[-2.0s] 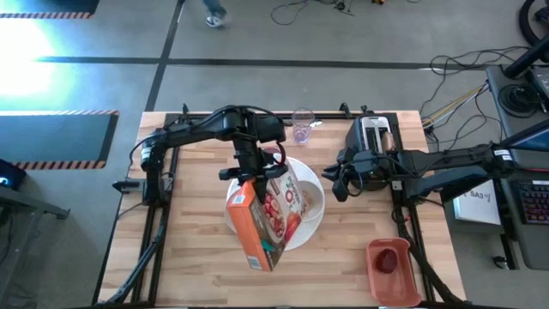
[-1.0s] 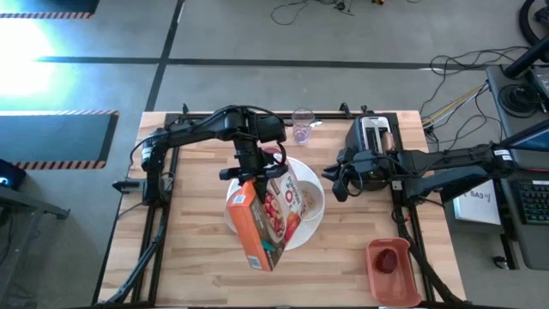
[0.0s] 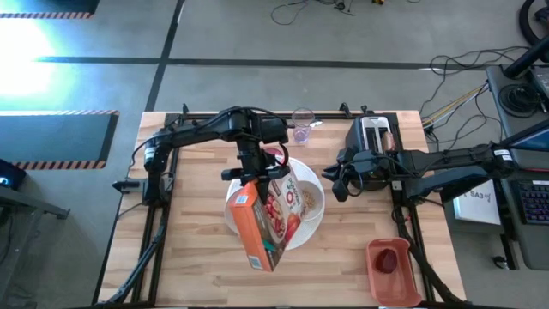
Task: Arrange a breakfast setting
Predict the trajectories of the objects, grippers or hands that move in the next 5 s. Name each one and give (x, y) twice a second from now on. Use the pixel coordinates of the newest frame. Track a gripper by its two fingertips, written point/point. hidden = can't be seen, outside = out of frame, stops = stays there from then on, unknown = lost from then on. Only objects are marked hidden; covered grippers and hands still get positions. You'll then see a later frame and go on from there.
orange cereal box: (267, 211) (266, 212) (264, 213) (261, 214) (254, 209) (234, 191) (218, 176) (207, 157) (196, 144) (184, 133) (179, 129)
robot's left gripper: (261, 204)/(263, 204) (260, 204)/(262, 204) (256, 208)/(258, 208) (248, 216)/(249, 217) (242, 218)/(243, 219) (218, 209)/(219, 211) (203, 196)/(205, 197) (200, 179)/(202, 180) (192, 162)/(194, 162) (183, 153)/(185, 153) (187, 150)/(189, 149)

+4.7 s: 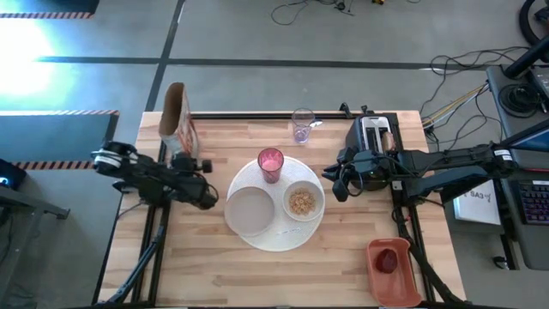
robot's left gripper: (185, 151)/(187, 151) (185, 148)/(187, 148) (177, 148)/(184, 147) (178, 154)/(188, 153) (182, 161)/(191, 161) (185, 170)/(194, 172) (187, 180)/(195, 184) (218, 198)/(224, 204) (240, 198)/(243, 207) (237, 195)/(240, 202) (237, 191)/(240, 197)

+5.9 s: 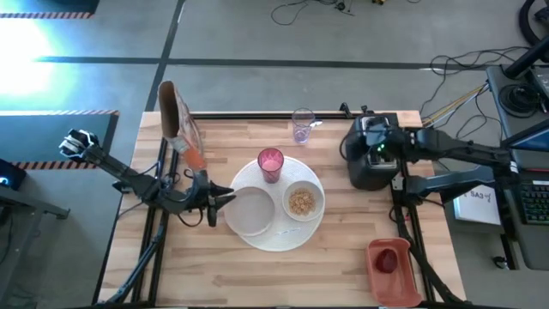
robot's left gripper: (235, 191)/(236, 196) (233, 190)/(234, 195) (230, 189)/(231, 194) (225, 187)/(226, 192) stops
robot's right gripper: (350, 141)/(354, 139) (378, 143)/(382, 142) (380, 144)/(389, 144) (379, 143)/(386, 142) (382, 135)/(390, 135) (382, 137)/(391, 136) (382, 139)/(391, 137) (381, 140)/(389, 139) (383, 140)/(387, 139) (384, 144)/(388, 143) (385, 144)/(387, 143)

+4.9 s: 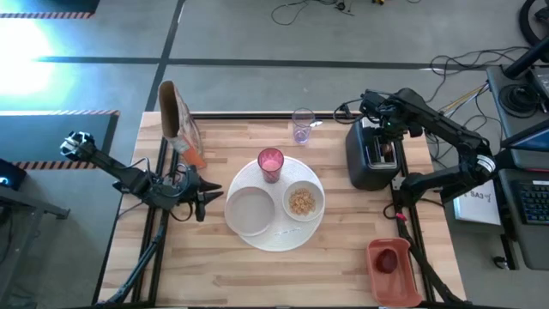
slice of toast: (385, 145) (384, 143) (383, 131) (379, 123) (342, 137) (314, 156) (285, 176) (256, 195) (255, 203) (254, 211) (251, 220)
robot's left gripper: (222, 188)/(223, 192) (222, 188)/(224, 192) (223, 188)/(224, 192) (223, 188)/(225, 192) (227, 190)/(229, 195) (232, 197)/(233, 202) (231, 202)/(231, 207) (230, 204)/(231, 208) (230, 207)/(230, 212) stops
robot's right gripper: (385, 143)/(387, 143) (382, 142)/(383, 142) (379, 127)/(381, 127) (377, 118)/(378, 118) (345, 133)/(345, 133) (311, 164)/(312, 163) (279, 188)/(280, 187) (262, 197)/(262, 195) (256, 205)/(256, 204) (255, 212)/(256, 211) (254, 214)/(255, 210)

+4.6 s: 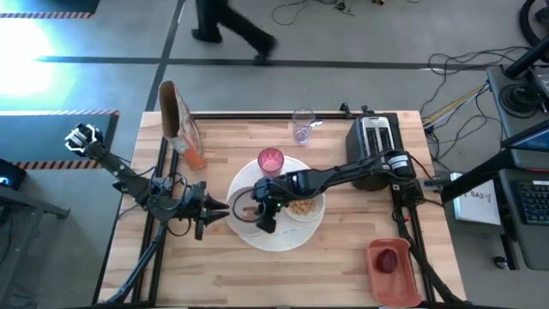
slice of toast: (254, 213) (250, 222) (247, 231) (247, 231) (246, 231) (246, 231) (246, 231) (246, 231) (247, 231) (250, 226) (254, 219)
robot's left gripper: (229, 208)/(229, 213) (229, 208)/(229, 213) (229, 209)/(229, 213) (229, 208)/(229, 213) (229, 215)/(229, 219) (231, 240)/(230, 245) (236, 259)/(234, 264) (239, 250)/(237, 255) (238, 248)/(237, 253) (241, 240)/(240, 244) (244, 229)/(243, 234)
robot's right gripper: (255, 213)/(255, 212) (254, 214)/(256, 209) (265, 203)/(267, 196) (293, 200)/(297, 194) (285, 211)/(287, 204) (285, 224)/(285, 216) (289, 224)/(289, 216) stops

